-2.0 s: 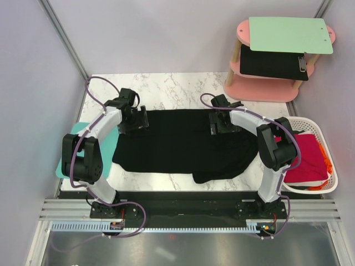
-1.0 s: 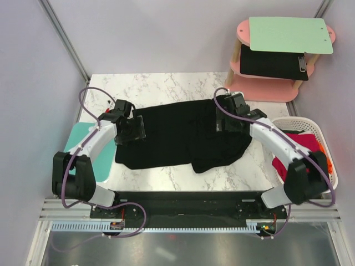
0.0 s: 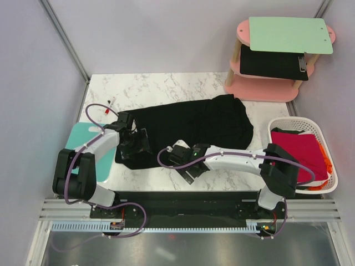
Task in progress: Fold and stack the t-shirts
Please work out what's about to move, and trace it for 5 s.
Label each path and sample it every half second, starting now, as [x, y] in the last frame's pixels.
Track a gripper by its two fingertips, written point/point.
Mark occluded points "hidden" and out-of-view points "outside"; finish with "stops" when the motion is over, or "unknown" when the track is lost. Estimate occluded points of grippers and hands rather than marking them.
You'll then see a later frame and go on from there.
robot's left gripper: [135, 158]/[151, 152] [136, 156]/[152, 150] [136, 154]/[152, 148] [135, 154]/[152, 148] [134, 155]/[151, 149] [125, 157]/[141, 149] [125, 156]/[140, 147] [123, 158]/[139, 148] [118, 157]/[134, 149] [120, 162]/[132, 157] [125, 160]/[125, 160]
robot's right gripper: [192, 178]/[204, 165] [199, 172]/[199, 172] [209, 171]/[209, 171] [224, 173]/[224, 173] [215, 180]/[235, 172] [202, 190]/[216, 177] [195, 185]/[204, 176] [201, 179]/[201, 179] [212, 175]/[212, 175] [216, 170]/[216, 170] [215, 166]/[215, 166]

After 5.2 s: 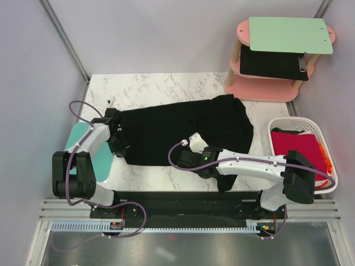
black t-shirt: [191, 136] [189, 129] [188, 125] [188, 123] stops
robot's left gripper: [125, 155]/[125, 155] [125, 143]/[125, 143] [127, 139]/[127, 139] [127, 132]/[127, 132] [115, 136]/[132, 130] [117, 121]/[135, 114] [125, 127]/[142, 122] [135, 132]/[135, 132] [132, 132]/[132, 132] [128, 120]/[128, 120] [129, 130]/[129, 130]
robot's right gripper: [216, 162]/[216, 162] [220, 137]/[220, 137] [212, 115]/[212, 115] [211, 109]/[211, 109] [204, 104]/[206, 102] [206, 105]/[216, 97] [226, 99]/[240, 96] [220, 102]/[235, 99] [218, 102]/[234, 99] [219, 104]/[235, 100] [228, 104]/[244, 104]

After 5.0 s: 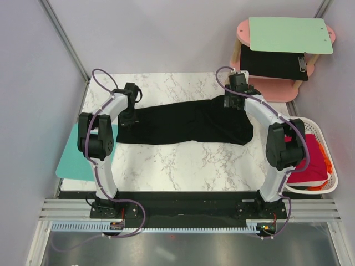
robot's left gripper: [129, 129]/[129, 129] [129, 133]/[129, 133] [116, 135]/[133, 132] [116, 135]/[133, 132] [116, 135]/[133, 132] [116, 135]/[133, 132] [117, 134]/[133, 132] [117, 134]/[133, 132] [117, 134]/[133, 132] [122, 132]/[139, 129] [139, 121]/[139, 121]
robot's right gripper: [230, 104]/[245, 104] [210, 112]/[225, 110] [211, 119]/[222, 117] [212, 116]/[224, 114] [212, 116]/[224, 114] [208, 115]/[222, 113] [209, 112]/[223, 110] [213, 110]/[227, 108] [213, 115]/[226, 113] [219, 115]/[219, 115] [220, 109]/[220, 109]

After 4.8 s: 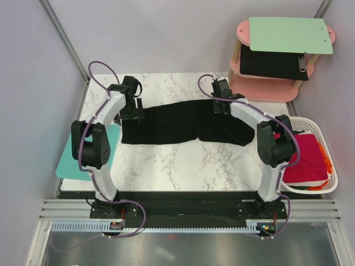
black t-shirt: [189, 122] [189, 122] [189, 123] [183, 127] [179, 130] [177, 132] stops
teal cutting board: [87, 151] [87, 151] [87, 151] [87, 157] [90, 163] [93, 167] stops
robot's left gripper: [122, 125]/[139, 122] [146, 126]/[146, 126] [145, 127]/[145, 127] [143, 146]/[143, 146] [160, 164]/[160, 164] [181, 161]/[181, 161] [149, 141]/[169, 141] [132, 147]/[132, 147] [120, 161]/[120, 161] [111, 161]/[111, 161] [116, 150]/[116, 150]
robot's right gripper: [220, 109]/[220, 109] [221, 115]/[221, 115] [223, 124]/[223, 124] [222, 119]/[222, 119] [209, 108]/[209, 108] [192, 100]/[192, 100] [197, 92]/[197, 91] [200, 133]/[200, 133] [192, 141]/[192, 141] [192, 144]/[192, 144] [187, 142]/[187, 142]

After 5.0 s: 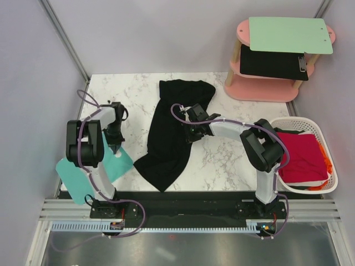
black t-shirt: [174, 132] [181, 132] [188, 132] [191, 132] [191, 132] [191, 132] [190, 132] stops
robot's left gripper: [115, 153]/[115, 153] [141, 139]/[141, 139] [152, 144]/[152, 144] [164, 156]/[175, 156] [185, 175]/[185, 175] [181, 180]/[181, 180] [182, 183]/[182, 183] [178, 186]/[178, 186] [165, 177]/[183, 177] [180, 179]/[190, 179] [190, 179]/[190, 179]
robot's right gripper: [187, 142]/[187, 142] [193, 139]/[193, 139] [212, 135]/[212, 135] [209, 133]/[213, 132] [191, 136]/[192, 136] [178, 128]/[180, 128] [174, 123]/[175, 122] [173, 123]/[175, 122] [185, 114]/[195, 111] [201, 126]/[212, 123] [204, 124]/[214, 121]

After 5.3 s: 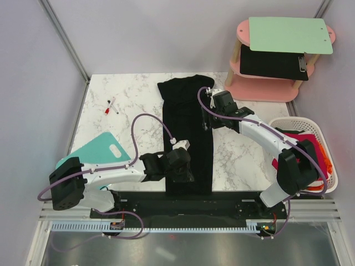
black t-shirt: [188, 134] [187, 134] [187, 134] [187, 134] [187, 134] [187, 134] [187, 134] [187, 134] [187, 134] [187, 129] [187, 120]
robot's left gripper: [194, 179]/[194, 179] [179, 190]/[197, 189] [153, 140]/[170, 134] [156, 124]/[172, 120] [154, 150]/[170, 146] [156, 178]/[171, 175] [164, 189]/[177, 186] [168, 189]/[177, 187] [172, 189]/[172, 189] [175, 177]/[175, 177] [173, 154]/[173, 154]
robot's right gripper: [203, 125]/[214, 123] [203, 127]/[214, 125] [199, 116]/[209, 113] [193, 105]/[203, 104] [208, 124]/[218, 123] [213, 163]/[226, 165] [211, 187]/[222, 190] [208, 193]/[215, 196] [206, 190]/[206, 190] [202, 175]/[202, 175] [200, 148]/[200, 148]

